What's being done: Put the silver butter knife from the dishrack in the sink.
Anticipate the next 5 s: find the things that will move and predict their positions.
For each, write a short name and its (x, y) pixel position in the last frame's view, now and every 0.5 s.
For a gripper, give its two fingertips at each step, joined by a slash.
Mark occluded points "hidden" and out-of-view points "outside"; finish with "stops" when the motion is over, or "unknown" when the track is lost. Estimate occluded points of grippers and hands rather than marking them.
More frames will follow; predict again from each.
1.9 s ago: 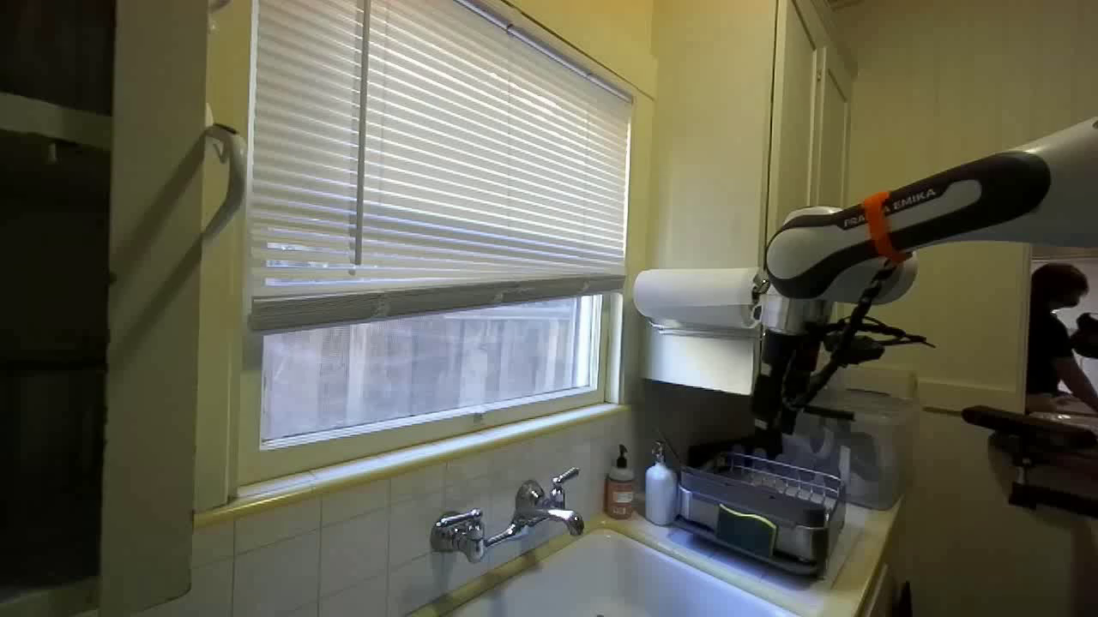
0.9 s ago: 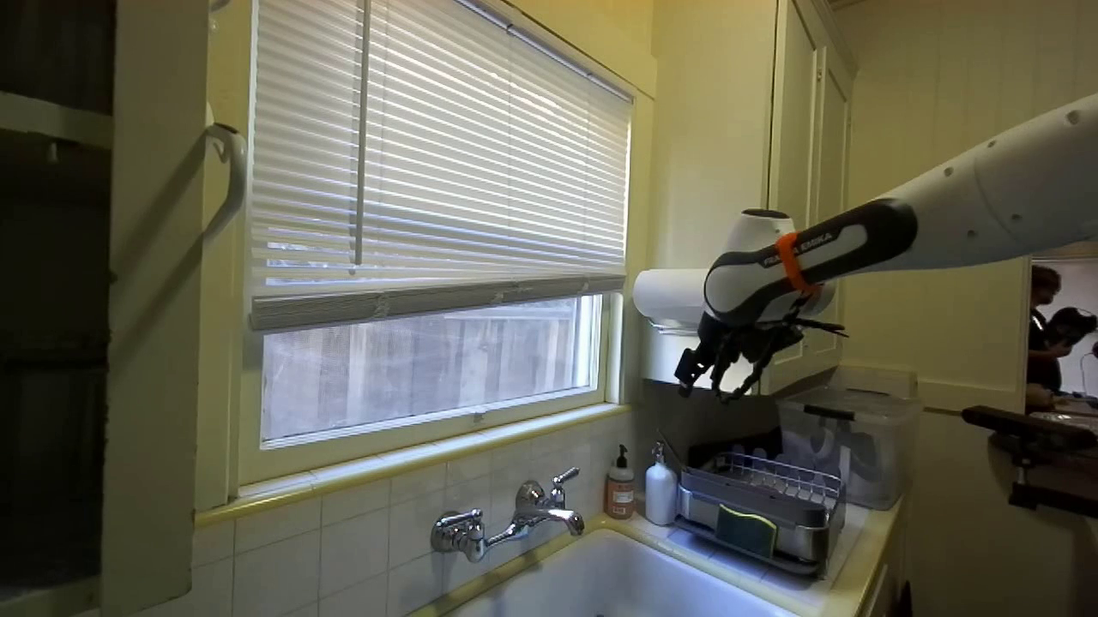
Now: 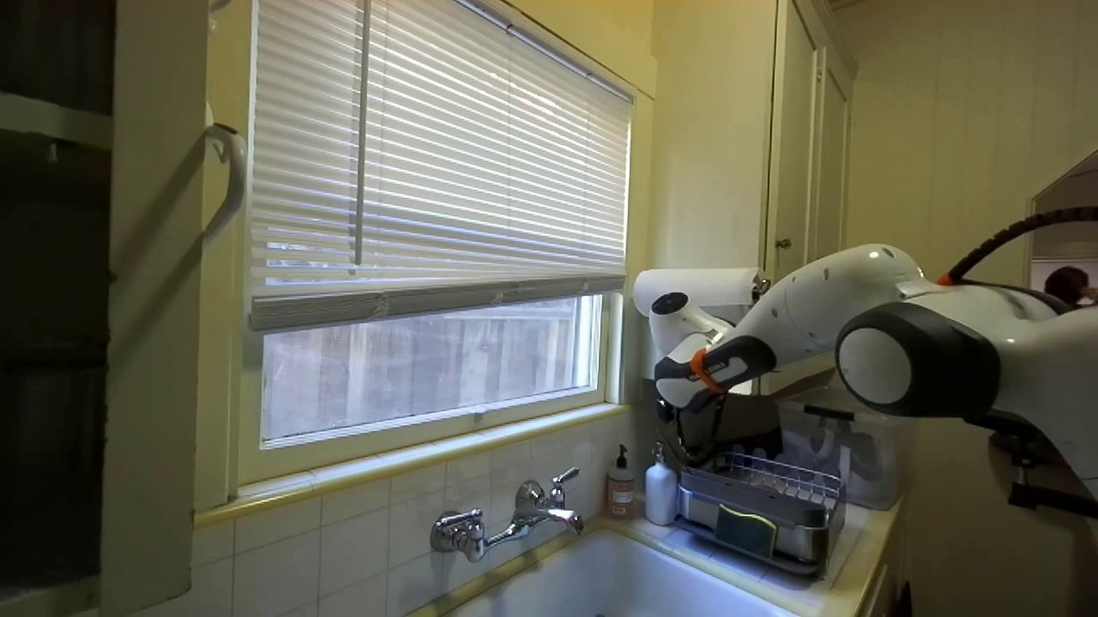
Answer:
gripper: (705, 402)/(677, 424) (700, 418)/(672, 438) (695, 437)/(666, 454) (701, 440)/(672, 458) (700, 439)/(672, 458) (704, 443)/(675, 461) (710, 442)/(681, 459) (704, 446)/(687, 457) (694, 450)/(692, 451) (680, 418)/(679, 419) (657, 381)/(656, 381)

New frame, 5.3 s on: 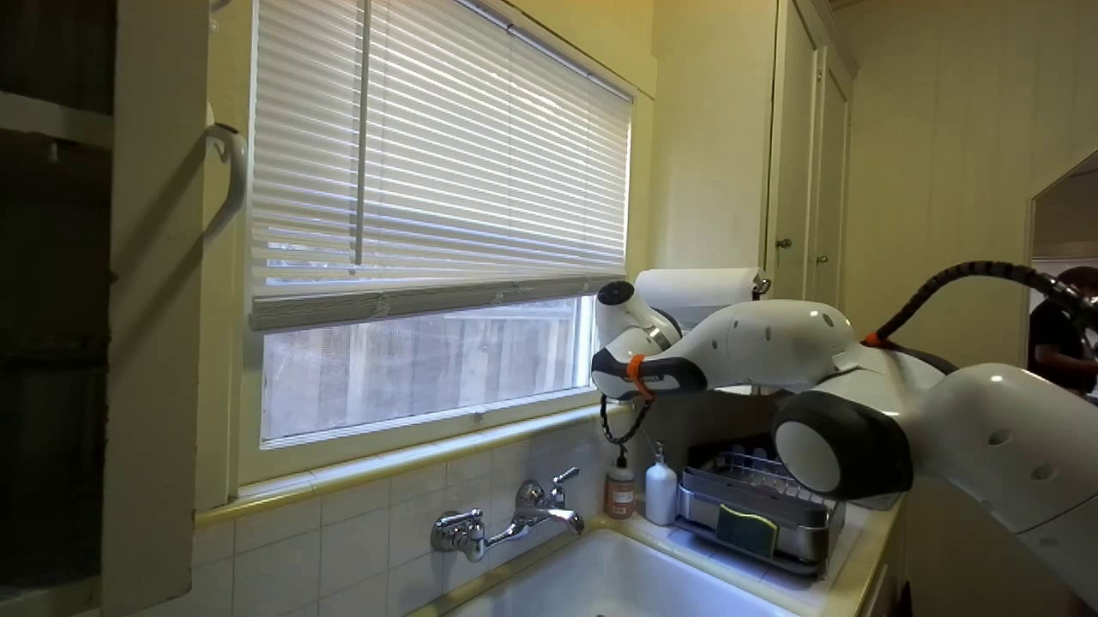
silver butter knife: hidden (643, 531) (656, 582) hidden hidden hidden hidden hidden hidden hidden hidden
gripper: (626, 391)/(625, 392) (619, 457)/(618, 458) (631, 560)/(630, 561) (664, 615)/(663, 615) outside outside outside outside (636, 615)/outside (653, 579)/(632, 595) (640, 536)/(622, 555)

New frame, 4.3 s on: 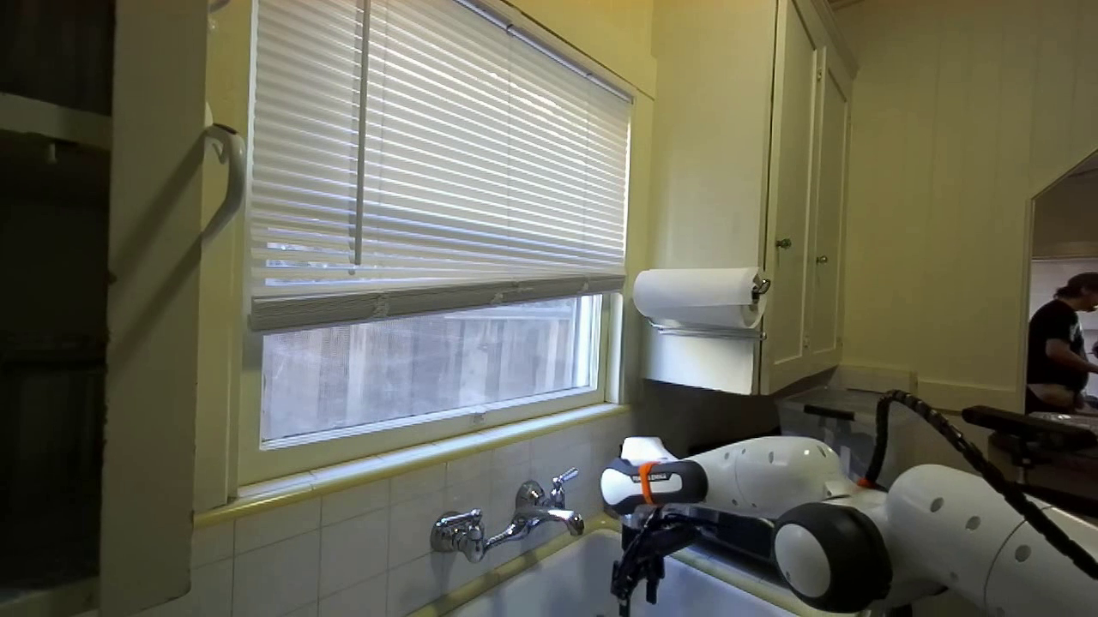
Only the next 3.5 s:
gripper: (651, 602)/(627, 615) (644, 550)/(626, 569) (640, 535)/(620, 554) (625, 516)/(596, 528) (639, 502)/(602, 505) (647, 517)/(609, 526) (680, 567)/(639, 583) outside

